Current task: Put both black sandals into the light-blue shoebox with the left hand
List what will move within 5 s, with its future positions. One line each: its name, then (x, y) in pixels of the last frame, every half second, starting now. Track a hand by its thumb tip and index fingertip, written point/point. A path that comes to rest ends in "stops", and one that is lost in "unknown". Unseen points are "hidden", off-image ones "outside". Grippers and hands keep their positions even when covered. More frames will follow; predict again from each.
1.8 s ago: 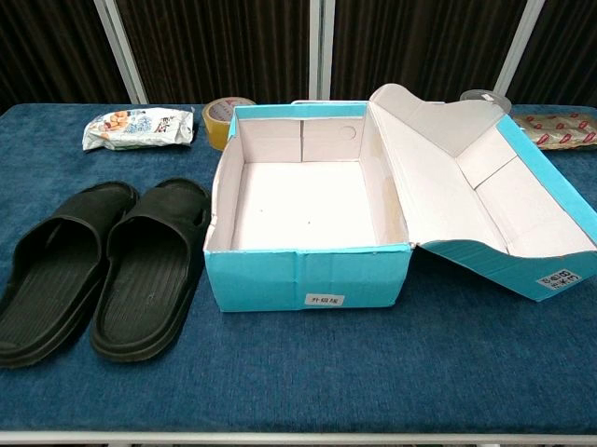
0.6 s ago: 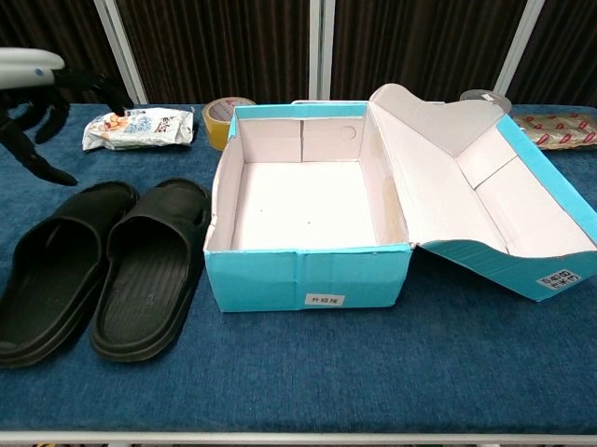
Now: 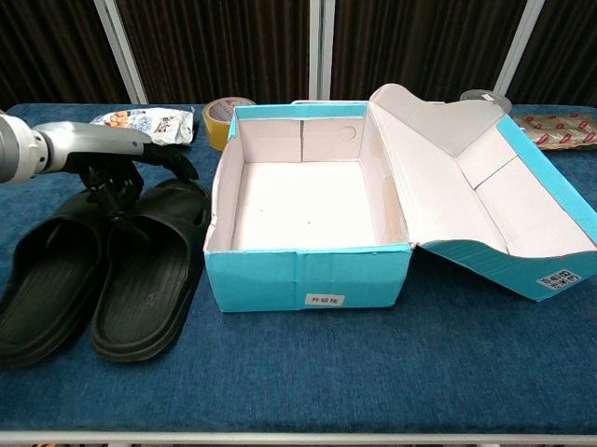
black sandal: (153, 266) (143, 277) (131, 211) (180, 155) (297, 123) (322, 139) (338, 170) (344, 194) (348, 201) stops
light-blue shoebox: (381, 202) (381, 202) (381, 202) (381, 202) (381, 202) (381, 202) (381, 202) (382, 208) (383, 214) stops
left robot hand: (149, 239)/(197, 179) (152, 239)/(200, 209) (130, 163)/(169, 134) (173, 101)/(198, 73) (287, 72)/(297, 42) (304, 96)/(317, 54) (318, 136)/(332, 92) (327, 162)/(339, 125) (338, 170)/(340, 107) (317, 167)/(331, 79) (206, 139)/(239, 48)

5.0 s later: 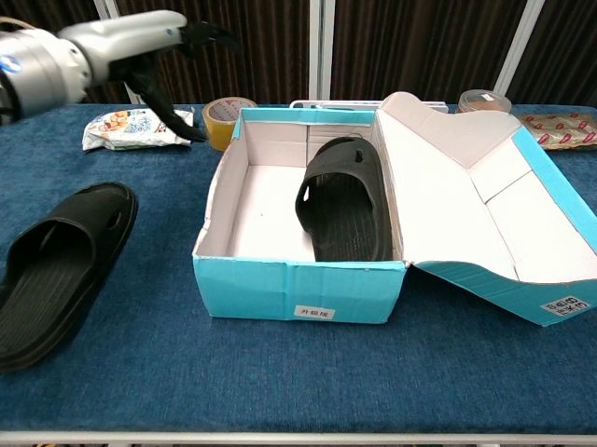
black sandal: (345, 204) (345, 204) (345, 204) (345, 204) (345, 204) (345, 204) (345, 204) (346, 214) (345, 209) (335, 209) (332, 210)
black sandal: (54, 275) (54, 275) (54, 276) (60, 259) (99, 151) (207, 89) (257, 129) (266, 181) (264, 200) (259, 202) (258, 202)
light-blue shoebox: (382, 214) (382, 214) (382, 214) (382, 214) (382, 214) (382, 214) (382, 214) (381, 221) (373, 217) (368, 217) (367, 218)
left robot hand: (206, 139)/(239, 48) (122, 196)/(163, 118) (57, 239)/(101, 178) (66, 207)/(99, 172) (83, 99)/(106, 70) (181, 38)/(190, 7) (232, 89)/(243, 53) (249, 138)/(257, 107) (246, 173)/(253, 146) (245, 181)/(266, 118) (236, 199)/(281, 131)

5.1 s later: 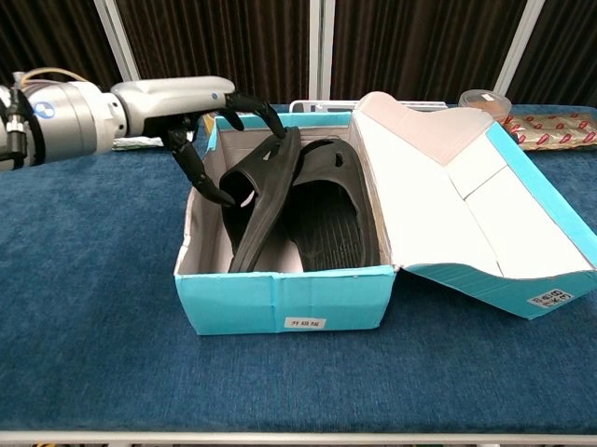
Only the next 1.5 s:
left robot hand: (234, 203)/(284, 136) (239, 213)/(282, 154) (209, 156)/(252, 88) outside

